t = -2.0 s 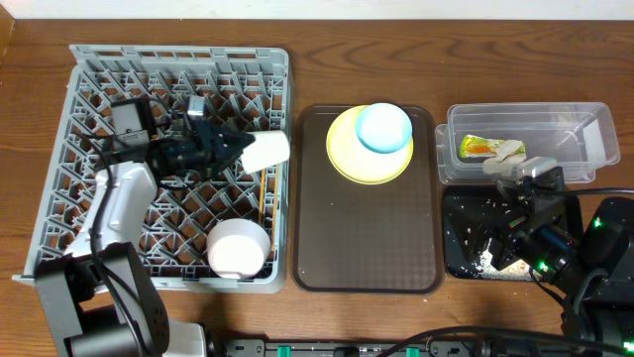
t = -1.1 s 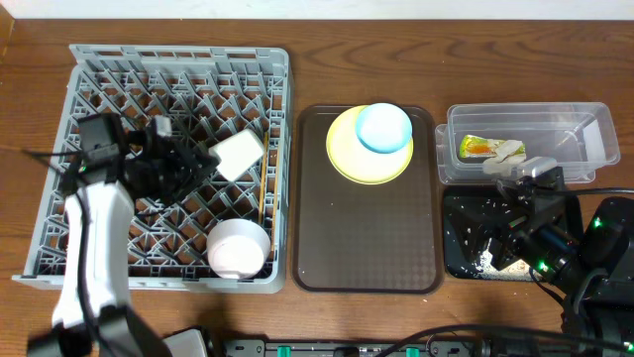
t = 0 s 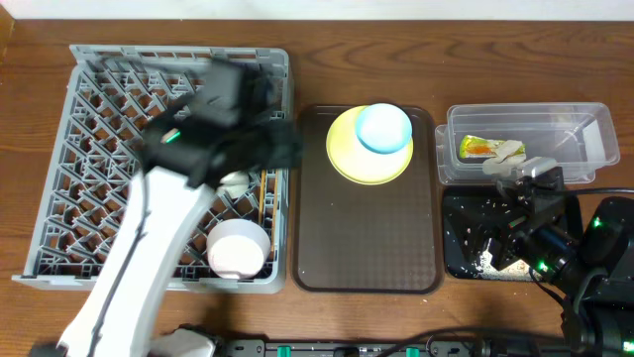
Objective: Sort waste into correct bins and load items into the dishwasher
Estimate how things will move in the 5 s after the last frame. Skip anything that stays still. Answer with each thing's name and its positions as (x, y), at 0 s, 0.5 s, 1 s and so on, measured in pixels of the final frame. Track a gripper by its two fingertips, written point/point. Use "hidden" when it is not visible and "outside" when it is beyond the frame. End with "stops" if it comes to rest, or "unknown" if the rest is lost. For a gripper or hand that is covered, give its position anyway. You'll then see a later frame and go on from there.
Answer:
light blue bowl: (383, 128) hidden hidden (383, 128) (370, 139) hidden hidden (255, 69) (263, 79) (269, 87) (262, 86)
robot's left gripper: (275, 148)/(298, 146) (375, 128)/(397, 132) (397, 149)/(416, 156) (407, 138)/(426, 148) (394, 152)/(396, 153) (388, 154)/(389, 155) (314, 87)/(316, 86) (251, 51)/(251, 50) (257, 61)/(257, 60) (268, 61)/(267, 59) (257, 59)/(257, 58)

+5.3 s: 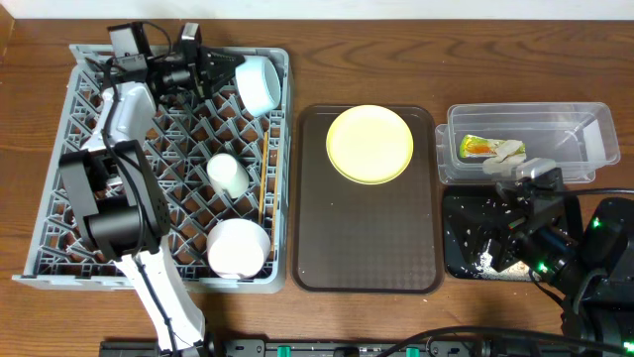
light blue bowl: (258, 85) (253, 96) (261, 103) (261, 104) (257, 110) (247, 114) stops
robot's left gripper: (244, 62)/(244, 58) (224, 88)/(224, 80) (198, 98)/(201, 90) (256, 88)/(258, 87) (261, 109)/(263, 109) (215, 95)/(223, 93) (325, 127)/(350, 129) (359, 165)/(374, 168) (362, 196)/(368, 198) (359, 209)/(365, 211) (385, 180)/(407, 186)

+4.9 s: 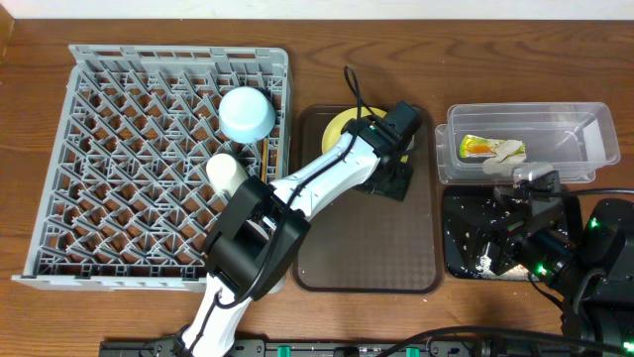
yellow plate: (366, 146) (366, 146) (366, 146) (356, 152) (348, 166) (351, 168) (366, 180) (379, 192) (384, 197) stops
robot's left gripper: (380, 185)/(402, 192) (404, 157)/(426, 165) (397, 160)/(415, 167) (390, 166)/(392, 167) (366, 135)/(368, 136) (328, 153)/(330, 153) (373, 187)/(375, 187) (410, 224)/(412, 224) (354, 163)/(389, 170) (326, 183)/(357, 188) (332, 191)/(354, 194)

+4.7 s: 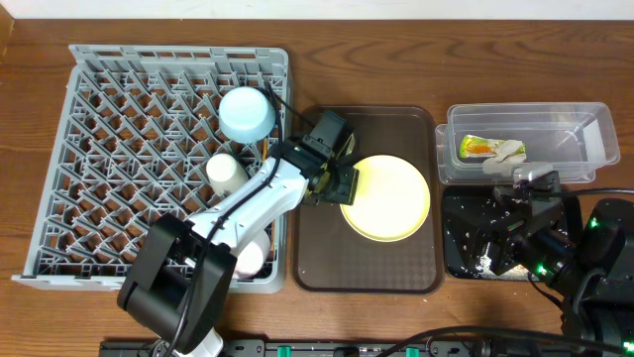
yellow plate: (384, 197) (384, 197) (385, 197) (386, 193) (356, 170) (280, 135) (215, 107) (174, 88) (177, 90) (163, 90) (169, 95)
robot's left gripper: (326, 186)/(352, 190) (337, 190)/(356, 192) (347, 184)/(350, 184) (338, 192)/(339, 192) (307, 164)/(309, 164) (218, 132)/(221, 132) (151, 105)/(153, 104) (139, 70)/(141, 70) (156, 68)/(158, 69) (137, 64)/(139, 64) (146, 72)/(147, 72)

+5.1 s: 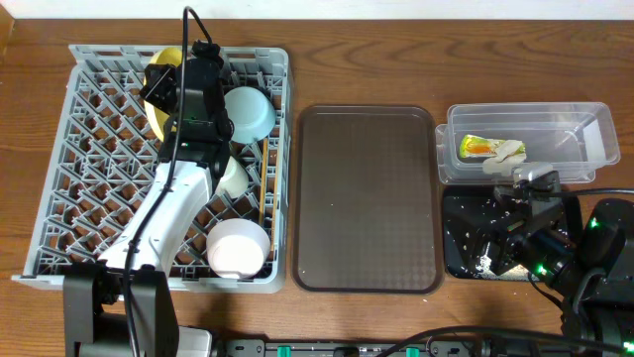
yellow plate: (171, 96) (174, 103) (177, 113) stops
robot's left gripper: (148, 71)/(150, 72) (146, 72)/(158, 79) (143, 80)/(170, 91) (190, 86)/(227, 94) (207, 100)/(253, 109) stops
robot's right gripper: (445, 212)/(492, 192) (445, 212)/(492, 192) (445, 212)/(492, 192) (445, 212)/(492, 192) (445, 212)/(492, 192) (445, 211)/(493, 192) (466, 151)/(535, 111) (461, 204)/(531, 181) (444, 211)/(498, 194) (467, 204)/(524, 201) (468, 204)/(524, 201)

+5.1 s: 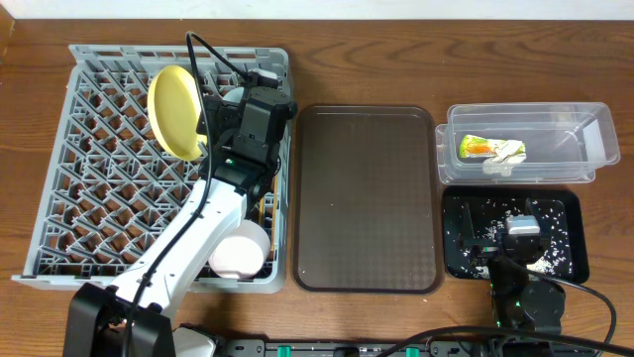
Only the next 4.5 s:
robot's left gripper: (207, 100)/(254, 109) (207, 100)/(254, 109) (207, 100)/(254, 109) (207, 100)/(254, 109) (136, 121)/(201, 117) (118, 213)/(182, 203) (138, 192)/(194, 183) (151, 192)/(203, 184) (169, 206)/(218, 197) (173, 204)/(223, 201)

